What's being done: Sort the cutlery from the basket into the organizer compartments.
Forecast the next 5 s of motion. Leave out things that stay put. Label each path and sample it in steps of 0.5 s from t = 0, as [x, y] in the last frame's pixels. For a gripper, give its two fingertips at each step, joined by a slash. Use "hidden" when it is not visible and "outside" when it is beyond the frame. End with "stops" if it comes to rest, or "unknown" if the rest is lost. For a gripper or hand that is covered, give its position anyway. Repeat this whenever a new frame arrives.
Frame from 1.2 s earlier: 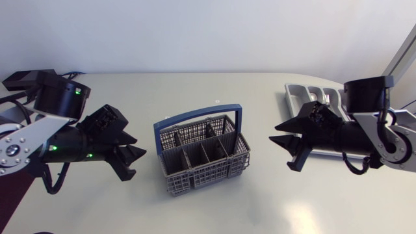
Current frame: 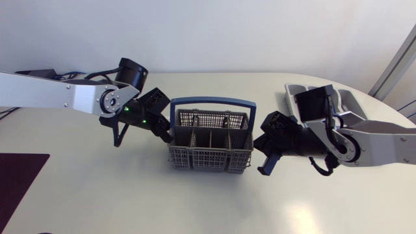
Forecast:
robot's left gripper: [174, 132]/[174, 132] [174, 129]/[174, 130] [172, 130]/[172, 130] [170, 129]/[170, 130] [157, 130]/[158, 132] [163, 139]/[164, 141] [166, 141]/[167, 143] [143, 126]/[149, 132] [113, 113]/[136, 133] [82, 103]/[113, 121] [58, 113]/[95, 127]
robot's right gripper: [250, 145]/[250, 145] [248, 135]/[248, 135] [247, 133]/[247, 133] [246, 132]/[246, 132] [257, 125]/[257, 125] [254, 127]/[254, 127] [251, 128]/[251, 128] [273, 120]/[275, 118] [291, 121]/[319, 103] [324, 119]/[363, 103] [334, 131]/[377, 120]

